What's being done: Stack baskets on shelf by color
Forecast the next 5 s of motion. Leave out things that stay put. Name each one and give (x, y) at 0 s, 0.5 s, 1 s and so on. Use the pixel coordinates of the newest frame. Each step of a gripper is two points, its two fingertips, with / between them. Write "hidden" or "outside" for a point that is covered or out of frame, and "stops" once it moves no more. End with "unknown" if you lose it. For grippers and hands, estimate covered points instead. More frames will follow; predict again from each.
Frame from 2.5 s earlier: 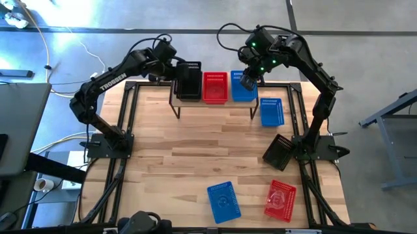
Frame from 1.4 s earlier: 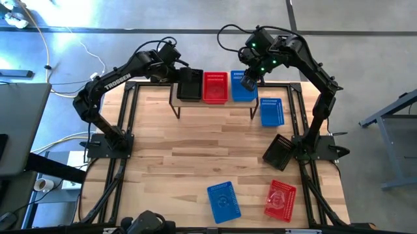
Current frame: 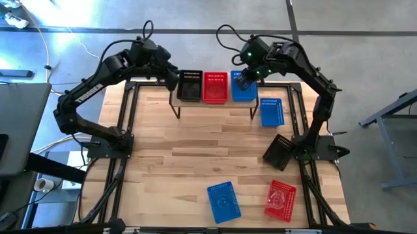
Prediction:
blue plastic basket: (272, 112) (272, 112) (272, 112) (272, 112) (272, 112) (272, 112) (271, 112) (271, 112) (271, 111) (270, 110) (275, 98)
robot's right gripper: (243, 76)/(246, 74) (237, 90)/(240, 87) (245, 106)/(249, 104) (273, 106)/(277, 105) (283, 104)/(289, 103) (280, 105)/(286, 106) (279, 108)/(285, 109) (278, 116)/(283, 118) (279, 116)/(282, 117) (278, 119)/(278, 119) (284, 105)/(284, 105)

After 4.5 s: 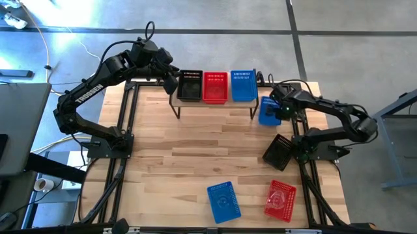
blue plastic basket: (270, 110) (275, 98) (280, 74) (275, 56) (259, 53) (246, 64) (243, 78) (244, 79) (242, 81) stops
robot's right gripper: (278, 119)/(278, 119) (284, 105)/(284, 105) (289, 83)/(289, 83) (282, 62)/(282, 62) (264, 59)/(264, 59) (256, 73)/(256, 73) (252, 84)/(252, 84) (254, 84)/(254, 84) (253, 86)/(253, 86) (253, 86)/(254, 86) (254, 82)/(258, 83)

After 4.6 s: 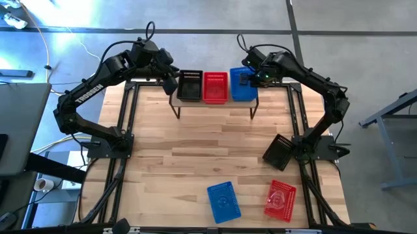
robot's left gripper: (179, 70)/(181, 74) (179, 70)/(181, 74) (176, 81)/(178, 84) (176, 100)/(178, 102) (179, 123)/(181, 126) (180, 141)/(183, 143) (192, 157)/(195, 160) (184, 164)/(186, 168) (176, 165)/(177, 169) (176, 165)/(177, 169) (178, 162)/(179, 165)
robot's right gripper: (252, 86)/(254, 86) (254, 83)/(258, 83) (252, 99)/(256, 97) (256, 108)/(260, 104) (265, 116)/(269, 112) (264, 129)/(267, 126) (258, 133)/(261, 130) (261, 147)/(264, 144) (267, 159)/(271, 155) (268, 167)/(271, 163) (270, 169)/(273, 165)

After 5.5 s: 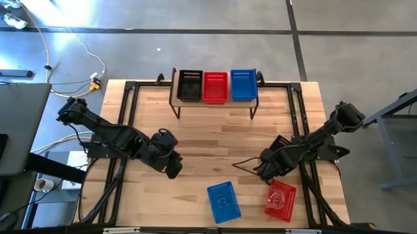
black plastic basket: (279, 153) (264, 150) (248, 146) (230, 131) (224, 120) (220, 125) (216, 130) (212, 130) (211, 130) (210, 130) (207, 127)
robot's left gripper: (180, 156)/(182, 159) (184, 143)/(187, 146) (194, 135)/(197, 137) (198, 128)/(201, 129) (198, 124)/(201, 126) (191, 123)/(194, 125) (192, 126)/(196, 127) (193, 124)/(196, 125) (193, 126)/(197, 127) stops
robot's right gripper: (274, 169)/(274, 169) (264, 167)/(265, 167) (250, 163)/(250, 163) (238, 149)/(238, 149) (235, 133)/(235, 133) (231, 139)/(231, 139) (227, 145)/(227, 145) (222, 145)/(222, 145) (220, 142)/(220, 142) (221, 142)/(221, 142) (217, 137)/(217, 137)

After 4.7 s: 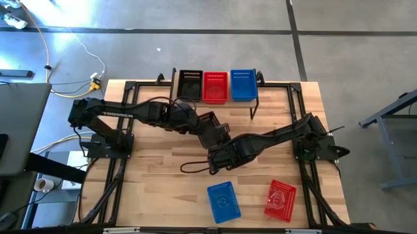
black plastic basket: (208, 130) (205, 124) (204, 124) (203, 124) (203, 124) (200, 106) (188, 81) (183, 70) (185, 74) (187, 76) (187, 78)
robot's left gripper: (194, 129)/(197, 129) (193, 126)/(197, 126) (195, 122)/(195, 122) (194, 120)/(194, 120) (195, 117)/(195, 117) (194, 99)/(194, 99) (180, 76)/(180, 76) (175, 66)/(175, 66) (178, 73)/(178, 73) (180, 76)/(180, 76) (181, 77)/(181, 77)
robot's right gripper: (219, 141)/(219, 141) (215, 136)/(215, 136) (216, 135)/(216, 135) (219, 141)/(218, 135) (227, 135)/(228, 127) (229, 126)/(231, 118) (229, 111)/(233, 105) (232, 98)/(237, 92) (234, 94)/(238, 89) stops

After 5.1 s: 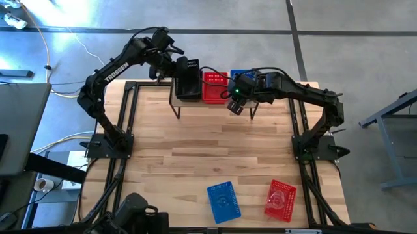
black plastic basket: (187, 78) (185, 79) (186, 83) (188, 85) stops
robot's left gripper: (180, 77)/(180, 77) (177, 78)/(177, 78) (178, 80)/(178, 80) (178, 77)/(180, 78) (180, 69)/(182, 69) (180, 82)/(182, 83) (183, 99)/(184, 101) (187, 111)/(188, 114) (189, 107)/(191, 109) (190, 102)/(191, 105) (194, 99)/(195, 101)

